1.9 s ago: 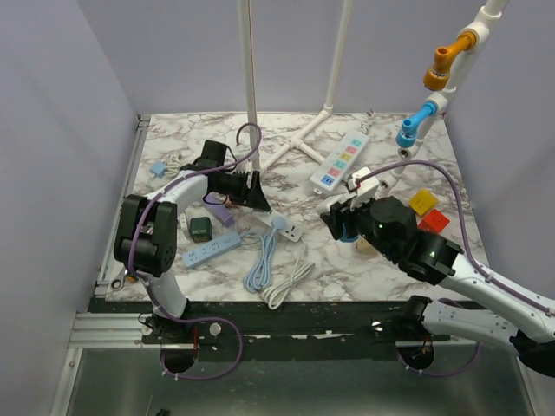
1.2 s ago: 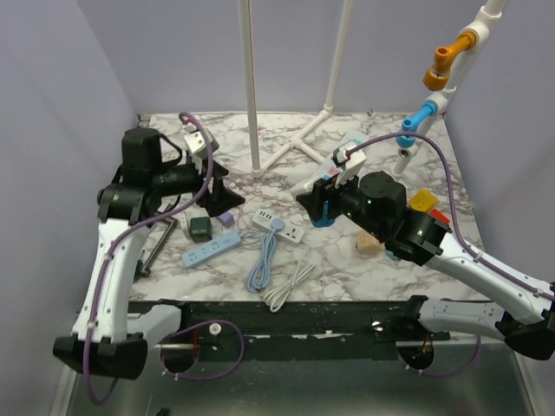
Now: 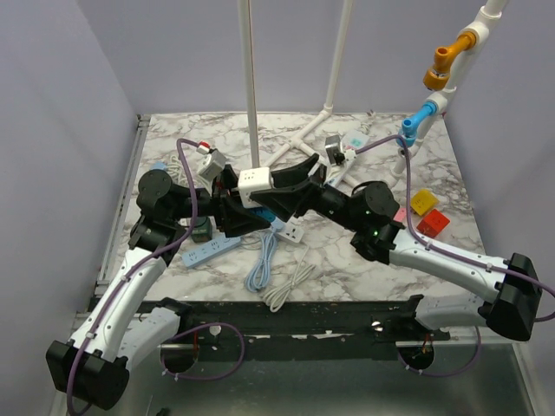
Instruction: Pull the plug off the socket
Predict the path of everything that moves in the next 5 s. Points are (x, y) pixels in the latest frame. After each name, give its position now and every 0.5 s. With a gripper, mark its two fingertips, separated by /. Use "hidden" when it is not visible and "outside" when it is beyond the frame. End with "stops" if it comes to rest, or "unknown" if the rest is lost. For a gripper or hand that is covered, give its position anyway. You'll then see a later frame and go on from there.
white cube socket: (255, 186) (256, 192) (260, 196) (260, 200) (258, 202) (258, 208) (262, 223) (262, 241) (261, 256) (265, 253) (265, 248)
bright blue adapter plug: (263, 212) (262, 215) (258, 218) (257, 221) (256, 222) (255, 227) (255, 235) hidden hidden hidden hidden
robot's left gripper: (270, 203)/(271, 221) (268, 214)/(269, 219) (268, 218)/(268, 223) (268, 222)/(269, 228) (269, 221)/(270, 226) (269, 221)/(270, 227) (264, 246)/(265, 251) (256, 250)/(255, 256) (250, 259)/(249, 265) (252, 255)/(251, 261) (253, 253)/(251, 259)
robot's right gripper: (253, 192)/(259, 176) (255, 196)/(261, 180) (260, 199)/(264, 184) (261, 203)/(266, 188) (258, 201)/(263, 187) (256, 201)/(261, 186) (304, 196)/(316, 168) (277, 241)/(282, 203) (275, 257)/(277, 220) (268, 271)/(266, 233) (257, 270)/(257, 243)

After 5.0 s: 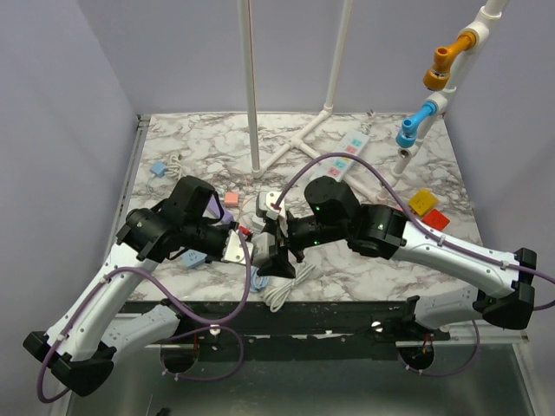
white cube socket: (265, 249) (279, 242) (297, 237) hidden hidden hidden hidden (347, 229) (347, 229) (347, 229) hidden
bright blue adapter plug: hidden hidden hidden (229, 203) (211, 197) (199, 208) (188, 209) (183, 210) (183, 210) (183, 210) hidden
robot's left gripper: (253, 253)/(251, 259) (255, 248)/(253, 255) (243, 249)/(242, 255) (224, 203)/(227, 206) (206, 205)/(209, 207) (191, 200)/(214, 213) (229, 194)/(250, 215) (257, 228)/(276, 246) (267, 234)/(278, 242) (269, 234)/(270, 235) (266, 219)/(266, 221)
robot's right gripper: (258, 272)/(258, 242) (261, 264)/(263, 238) (288, 250)/(295, 223) (317, 227)/(336, 219) (332, 233)/(351, 230) (327, 212)/(357, 210) (316, 202)/(346, 199) (327, 206)/(353, 204) (331, 210)/(355, 209) (320, 221)/(343, 219) (294, 229)/(313, 225)

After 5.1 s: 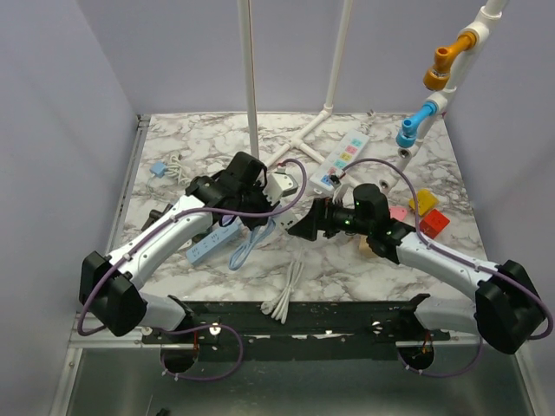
white power strip with cord: (279, 215) (282, 216) (286, 218) (290, 221) (304, 226) (310, 228) stops
light blue round plug with cord: (272, 217) (274, 216) (275, 215) (271, 214) (238, 199) (236, 213) (259, 233) stops
light blue power strip: (213, 241) (215, 241) (218, 240) (222, 237) (200, 250) stops
robot's left gripper: (265, 221)/(266, 222) (267, 225)/(268, 226) (267, 228)/(267, 229) (265, 221)/(265, 223) (232, 209)/(233, 210) (212, 197)/(234, 211) (190, 179)/(217, 192) (160, 188)/(191, 191) (166, 195)/(194, 196) (170, 191)/(198, 196) (167, 184)/(196, 187)
robot's right gripper: (290, 230)/(305, 225) (281, 232)/(292, 226) (276, 232)/(280, 230) (287, 236)/(294, 236) (285, 216)/(306, 214) (294, 205)/(322, 201) (331, 206)/(361, 206) (377, 207)/(406, 220) (393, 204)/(421, 220) (381, 199)/(410, 207) (372, 190)/(402, 194)

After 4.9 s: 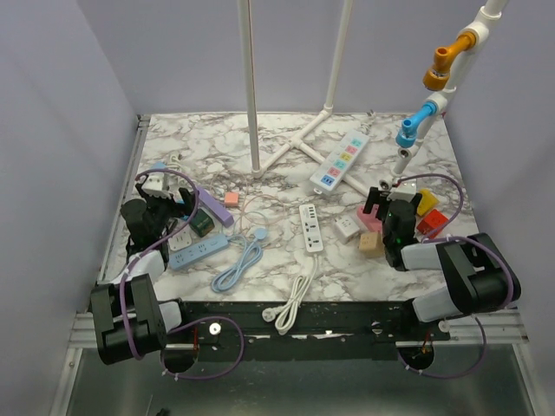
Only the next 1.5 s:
robot's left gripper: (168, 185)/(197, 189) (177, 182)/(206, 187) (181, 185)/(210, 191) unknown

